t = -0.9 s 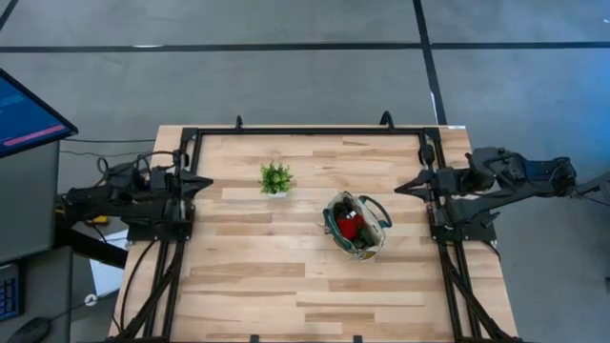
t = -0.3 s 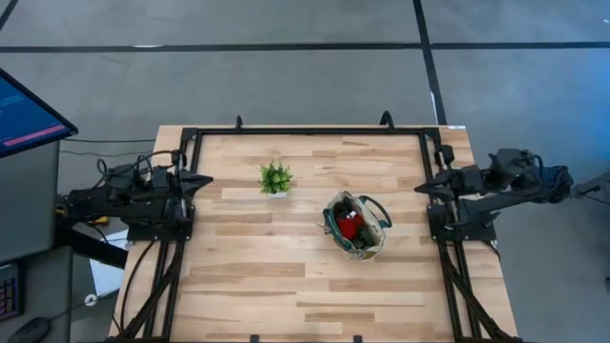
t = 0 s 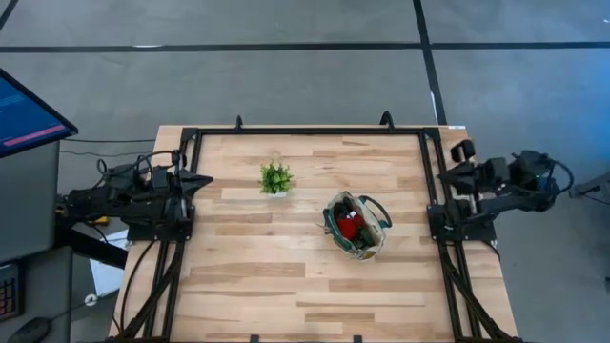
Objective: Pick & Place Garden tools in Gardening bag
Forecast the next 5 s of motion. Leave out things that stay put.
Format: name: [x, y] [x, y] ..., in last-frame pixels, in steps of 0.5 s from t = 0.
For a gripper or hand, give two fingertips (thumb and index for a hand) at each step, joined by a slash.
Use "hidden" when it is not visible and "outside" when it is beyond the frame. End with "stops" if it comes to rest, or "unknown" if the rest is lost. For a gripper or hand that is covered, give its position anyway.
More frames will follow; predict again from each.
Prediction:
robot's left gripper: [214, 178]/[214, 178] [215, 179]/[215, 179] [215, 179]/[215, 179] [216, 180]/[216, 180] [216, 180]/[216, 180] [216, 180]/[216, 180] [223, 192]/[223, 192] [239, 203]/[239, 203] stops
robot's right gripper: [435, 179]/[435, 179] [431, 180]/[431, 180] [402, 189]/[402, 189] [385, 207]/[385, 207] [386, 222]/[386, 222] stops

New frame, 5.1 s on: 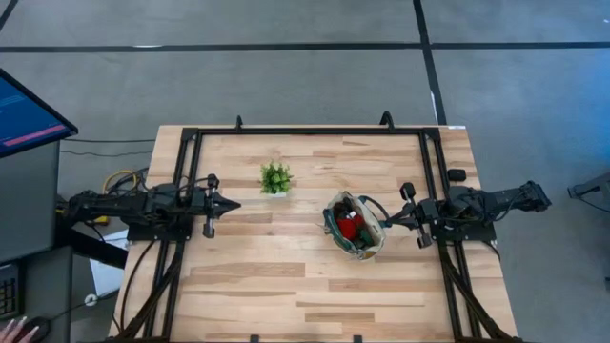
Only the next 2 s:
human hand: [1, 334]/[13, 320] [9, 341]/[27, 328] stops

